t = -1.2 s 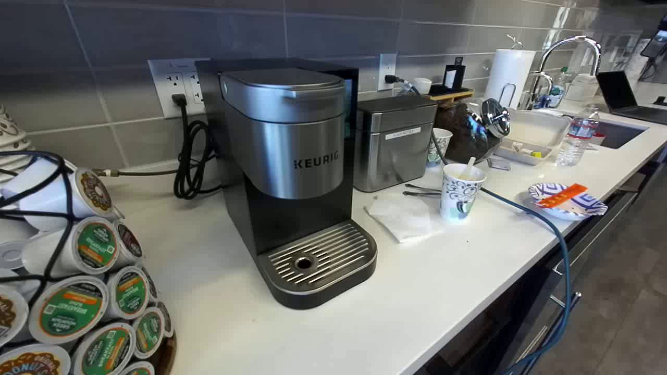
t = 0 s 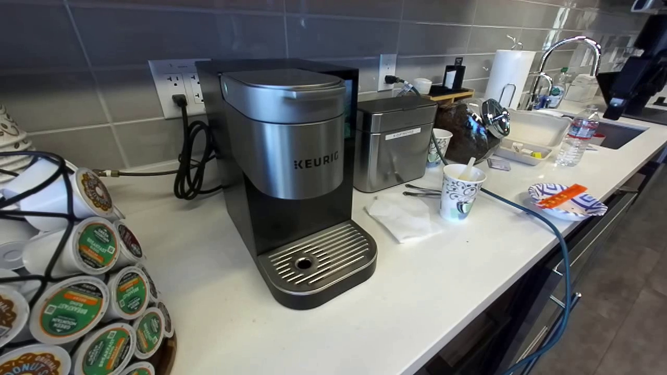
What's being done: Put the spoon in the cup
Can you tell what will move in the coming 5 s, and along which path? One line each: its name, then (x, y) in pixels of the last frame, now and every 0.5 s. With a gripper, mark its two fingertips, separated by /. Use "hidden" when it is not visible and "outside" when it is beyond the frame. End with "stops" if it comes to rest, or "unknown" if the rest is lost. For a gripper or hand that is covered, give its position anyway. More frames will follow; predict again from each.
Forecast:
orange packet: (562, 196) (562, 196) (562, 196) (562, 196) (562, 196) (562, 196) (562, 196) (562, 196) (561, 196) (559, 192) (549, 153)
gripper: (631, 114)/(612, 118) (624, 131)/(592, 133) (608, 136)/(568, 134) (610, 160)/(564, 154) (620, 171)/(571, 164) (630, 200)/(577, 193) (611, 197)/(562, 187) (585, 199)/(547, 187) (570, 202)/(556, 197) (560, 196)/(559, 195) (544, 157)/(544, 156)

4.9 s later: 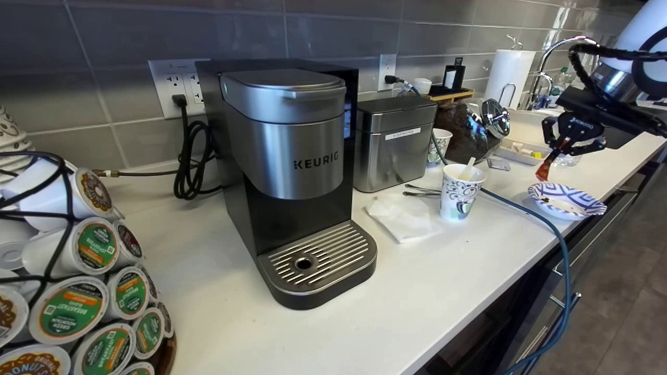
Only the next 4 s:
orange packet: (552, 157) (530, 128) (523, 114) (491, 109) (472, 101) (458, 108) (449, 144) (439, 163) (428, 183)
gripper: (548, 162)/(547, 162) (522, 129)/(522, 129) (519, 113)/(519, 113) (483, 102)/(483, 102) (462, 87)/(462, 87) (447, 101)/(447, 101) (443, 139)/(443, 139) (450, 141)/(436, 136) (485, 107)/(462, 85)

